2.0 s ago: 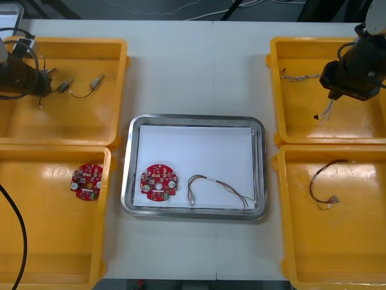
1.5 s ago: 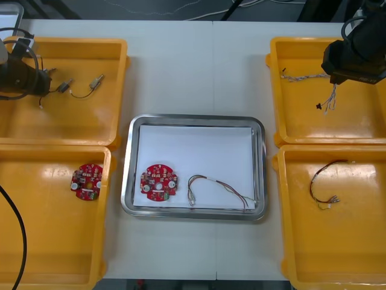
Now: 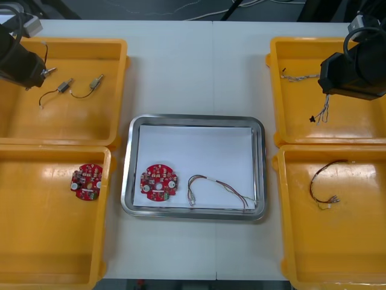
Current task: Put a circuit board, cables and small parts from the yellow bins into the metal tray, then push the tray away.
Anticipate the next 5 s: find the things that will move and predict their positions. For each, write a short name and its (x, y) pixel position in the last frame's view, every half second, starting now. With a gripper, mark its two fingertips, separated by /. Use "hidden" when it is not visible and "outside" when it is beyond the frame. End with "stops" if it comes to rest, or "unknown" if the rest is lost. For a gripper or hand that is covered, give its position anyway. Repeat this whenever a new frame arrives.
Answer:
small metal solenoid with black wire: (42, 66) (51, 65) (82, 81) (114, 102) (130, 118) (143, 131) (149, 136) (152, 138) stops
robot's left gripper: (41, 84)/(35, 83) (51, 84)/(46, 82) (87, 98)/(81, 97) (119, 115)/(114, 115) (139, 130)/(134, 129) (140, 143)/(135, 142) (151, 145)/(146, 145) (156, 146)/(151, 146) (156, 146)/(151, 146) (157, 145)/(147, 145) (162, 145)/(143, 145)

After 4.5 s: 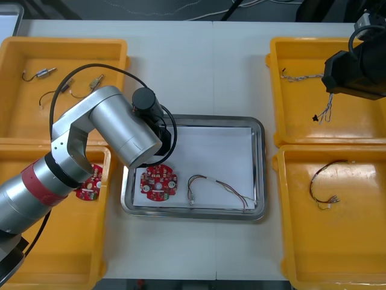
grey twisted cable: (333, 88) (333, 88) (329, 95) (300, 119) (265, 127) (238, 134) (226, 146) (223, 150) (227, 144) stops
robot's left gripper: (157, 145)/(147, 145) (162, 145)/(143, 145) (160, 132)/(140, 134) (119, 114)/(98, 118) (94, 105)/(72, 107) (79, 97)/(59, 99) (77, 83)/(57, 82) (65, 80)/(46, 78) (58, 79)/(39, 76) (52, 78)/(33, 75) (49, 74)/(29, 70)
robot's right gripper: (329, 91)/(329, 91) (329, 91)/(329, 91) (325, 99)/(325, 99) (297, 123)/(297, 123) (263, 128)/(264, 128) (239, 132)/(239, 132) (224, 144)/(224, 143) (219, 150)/(219, 149) (221, 157)/(223, 140) (223, 150)/(226, 132) (226, 143)/(233, 126)

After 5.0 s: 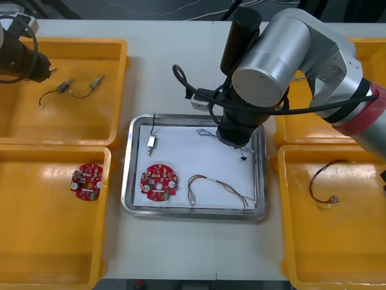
small metal solenoid with black wire: (60, 89) (60, 89) (60, 89) (60, 89) (60, 89) (60, 90) (60, 90) (64, 91) (65, 90) (82, 96) (107, 115)
robot's left gripper: (49, 74)/(29, 70) (59, 71)/(41, 65) (77, 80)/(60, 73) (73, 83)/(56, 77) (71, 87)/(54, 81) (67, 86)/(59, 83) (65, 85)/(61, 84) (71, 88)/(67, 87) (74, 86)/(70, 84) (88, 87)/(83, 86) (114, 108)/(110, 107)
robot's right gripper: (226, 143)/(233, 126) (239, 128)/(255, 115) (253, 108)/(275, 103) (292, 100)/(315, 100) (330, 108)/(354, 111) (351, 124)/(375, 129) (368, 153)/outside (367, 159)/outside (355, 157)/(378, 159) (357, 161)/(379, 163) (357, 162)/(380, 164)

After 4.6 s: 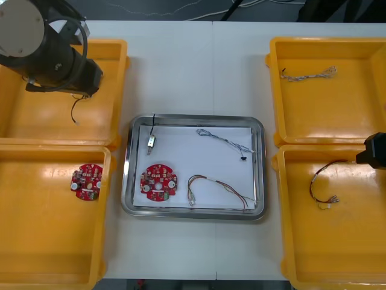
small metal solenoid with black wire: (87, 98) (112, 120) (132, 127) (145, 132) hidden hidden hidden hidden hidden hidden (169, 146)
robot's left gripper: (94, 91)/(89, 90) (118, 112)/(114, 111) (134, 118)/(129, 118) (148, 126)/(143, 126) (167, 124)/(163, 123) (170, 137)/(165, 136) (171, 140)/(167, 139) (173, 142)/(168, 142) (179, 143)/(162, 141) (182, 147)/(163, 145) (167, 134)/(146, 135)

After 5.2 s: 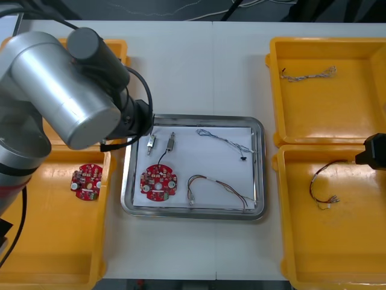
robot's left gripper: (146, 127)/(125, 130) (100, 128)/(78, 128) (60, 131)/(37, 133) (49, 140)/(26, 140) stops
robot's right gripper: (357, 162)/(379, 164) (334, 163)/(355, 160) (286, 167)/(303, 157) (239, 180)/(251, 163) (220, 195)/(225, 173) (205, 207)/(206, 185) (200, 217)/(201, 196) (200, 223)/(200, 202) (197, 223)/(197, 202) (198, 223)/(198, 207) (198, 217)/(198, 210)

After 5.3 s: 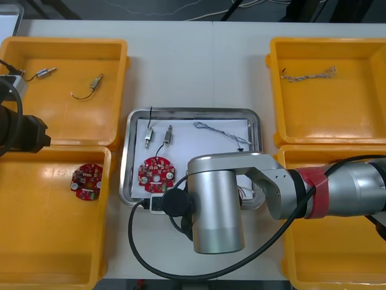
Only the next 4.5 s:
small metal solenoid with black wire: (148, 132) (154, 109) (156, 90) (157, 78) (159, 67) (162, 56) (162, 47) (163, 40) stops
small metal solenoid with black wire: (166, 139) (171, 116) (173, 97) (174, 84) (175, 72) (177, 62) (178, 53) (178, 46) stops
grey twisted cable: (224, 134) (226, 111) (226, 92) (226, 79) (226, 66) (227, 56) (227, 47) (226, 40) stops
metal tray lined with white paper: (192, 158) (195, 134) (196, 113) (198, 99) (200, 85) (203, 74) (202, 64) (202, 57) stops
red round circuit board: (156, 175) (160, 149) (163, 127) (165, 114) (167, 101) (170, 90) (170, 80) (171, 72) stops
red and black cable with white connectors: (215, 180) (217, 154) (218, 132) (220, 118) (222, 103) (223, 92) (222, 82) (221, 75) stops
robot's right gripper: (196, 209)/(196, 202) (199, 182)/(199, 176) (200, 159)/(200, 153) (202, 141)/(202, 136) (205, 127)/(205, 122) (208, 114)/(208, 110) (205, 102)/(205, 98) (207, 94)/(207, 90) (204, 101)/(205, 83) (206, 100)/(207, 81)

